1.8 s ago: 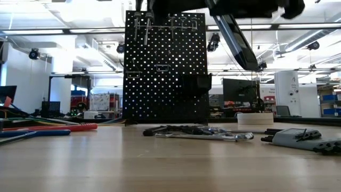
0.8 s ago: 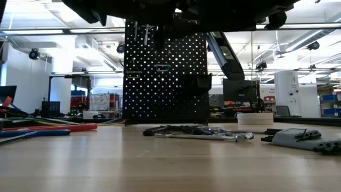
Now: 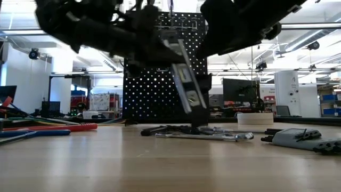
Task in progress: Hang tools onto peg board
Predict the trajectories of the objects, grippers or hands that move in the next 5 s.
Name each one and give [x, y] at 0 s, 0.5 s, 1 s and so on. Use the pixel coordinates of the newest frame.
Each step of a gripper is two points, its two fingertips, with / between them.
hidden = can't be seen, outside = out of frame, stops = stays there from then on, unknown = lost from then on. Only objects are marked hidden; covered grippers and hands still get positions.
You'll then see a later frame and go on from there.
black and silver spirit level: [185, 78] [170, 67] [169, 79] [169, 77] [163, 77] [163, 79] [163, 80] [161, 81] [159, 82] [155, 79] [148, 72]
robot's left gripper: [178, 62]/[179, 60] [163, 55]/[164, 53] [164, 66]/[165, 64] [163, 63]/[164, 61] [159, 67]/[160, 65] [160, 68]/[160, 66] [161, 68]/[161, 67] [158, 66]/[159, 64] [156, 70]/[156, 68] [156, 69]/[156, 67] [147, 57]/[147, 56]
robot's right gripper: [199, 56]/[219, 52] [197, 41]/[219, 41] [195, 41]/[217, 41] [195, 42]/[217, 42] [195, 43]/[217, 42] [194, 43]/[217, 42] [194, 43]/[216, 43] [194, 43]/[216, 42] [194, 43]/[216, 42] [194, 42]/[216, 42] [192, 48]/[215, 46]

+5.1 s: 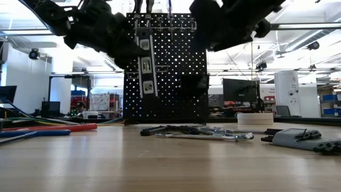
black and silver spirit level: [147, 70] [150, 73] [140, 70] [131, 67] [146, 67] [145, 55] [150, 36] [157, 40] [157, 39] [162, 49] [166, 56]
black pegboard: [166, 69] [169, 70] [172, 70] [172, 70] [173, 71] [177, 71] stops
robot's left gripper: [146, 57]/[145, 55] [155, 66]/[155, 65] [141, 59]/[141, 57] [122, 63]/[121, 61] [150, 58]/[149, 57] [148, 34]/[146, 32] [148, 21]/[147, 19] [156, 27]/[155, 25] [152, 28]/[150, 23] [126, 35]/[127, 26] [124, 43]/[124, 35]
robot's right gripper: [192, 52]/[214, 50] [193, 59]/[215, 56] [195, 64]/[217, 60] [190, 62]/[212, 59] [188, 63]/[210, 60] [189, 84]/[211, 81] [171, 73]/[176, 79] [160, 66]/[165, 72] [159, 67]/[160, 69] [159, 64]/[160, 67] [159, 83]/[160, 85]

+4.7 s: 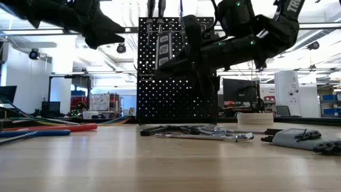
black and silver spirit level: [164, 52] [167, 58] [171, 64] [170, 70] [168, 75] [168, 75] [168, 73] [167, 76] [166, 77] [165, 73] [166, 76]
robot's left gripper: [124, 40]/[124, 32] [124, 42]/[125, 34] [123, 46]/[126, 41] [124, 49]/[128, 45] [125, 53]/[129, 50] [125, 54]/[129, 50] [125, 54]/[129, 50] [125, 54]/[129, 50] [125, 54]/[129, 51] [124, 57]/[128, 54] [124, 57]/[128, 54]
robot's right gripper: [162, 70]/[163, 72] [157, 85]/[158, 87] [172, 85]/[172, 87] [169, 94]/[170, 96] [169, 97]/[170, 99] [169, 96]/[170, 98] [168, 94]/[169, 96] [167, 94]/[168, 96] [164, 98]/[165, 100] [164, 94]/[165, 96] [165, 97]/[166, 99]

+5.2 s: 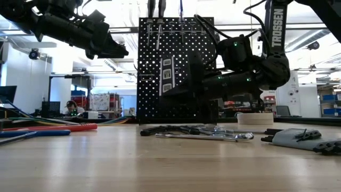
black and silver spirit level: [167, 77] [168, 81] [167, 87] [169, 86] [164, 86] [164, 88] [165, 89] stops
robot's left gripper: [124, 57]/[128, 54] [124, 56]/[128, 53] [124, 56]/[128, 52] [124, 56]/[128, 52] [124, 55]/[128, 51] [124, 56]/[128, 51] [123, 59]/[127, 55] [123, 59]/[127, 55] [122, 57]/[126, 53] [121, 53]/[125, 47] [121, 61]/[126, 54]
robot's right gripper: [166, 97]/[167, 99] [163, 89]/[168, 108] [177, 100]/[186, 117] [169, 78]/[173, 82] [172, 69]/[172, 69] [165, 74]/[165, 74] [165, 80]/[165, 80] [170, 81]/[170, 81] [165, 78]/[166, 78] [178, 55]/[181, 54] [194, 42]/[195, 44]

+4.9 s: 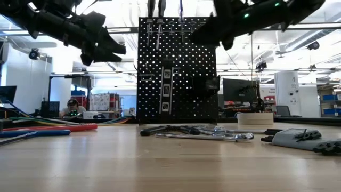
silver combination wrench: [246, 131] [246, 131] [246, 131] [246, 131] [246, 131] [247, 130] [247, 130] [247, 130] [247, 130] [252, 128] [251, 126]
robot's left gripper: [121, 60]/[125, 53] [125, 71]/[127, 62] [137, 91]/[141, 82] [143, 90]/[147, 81] [142, 77]/[145, 67] [143, 71]/[148, 61] [142, 73]/[147, 64] [141, 75]/[145, 66] stops
robot's right gripper: [189, 39]/[191, 42] [210, 60]/[211, 62] [248, 116]/[249, 118] [228, 138]/[231, 136] [231, 132]/[231, 132] [221, 79]/[221, 79] [221, 126]/[223, 123] [219, 116]/[220, 117] [227, 122]/[227, 123] [224, 131]/[223, 132] [223, 137]/[223, 137]

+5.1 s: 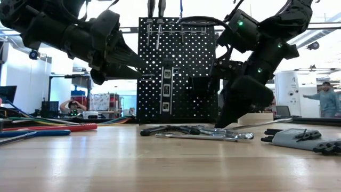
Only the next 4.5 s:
silver combination wrench: [250, 126] [196, 124] [199, 130] [199, 129] [199, 129] [199, 89] [200, 39] [208, 15] [211, 7] [210, 3]
robot's left gripper: [140, 76]/[145, 67] [149, 71]/[154, 61] [148, 82]/[154, 72] [143, 85]/[148, 76] [138, 92]/[144, 84] [136, 89]/[142, 82] [146, 60]/[149, 53] [173, 39]/[174, 30] outside outside
robot's right gripper: [222, 134]/[222, 134] [198, 37]/[198, 37] [191, 68]/[191, 68] [191, 129]/[199, 130] [208, 142]/[209, 141] [207, 108]/[208, 108] [188, 44]/[188, 47] [193, 7]/[192, 11] outside outside

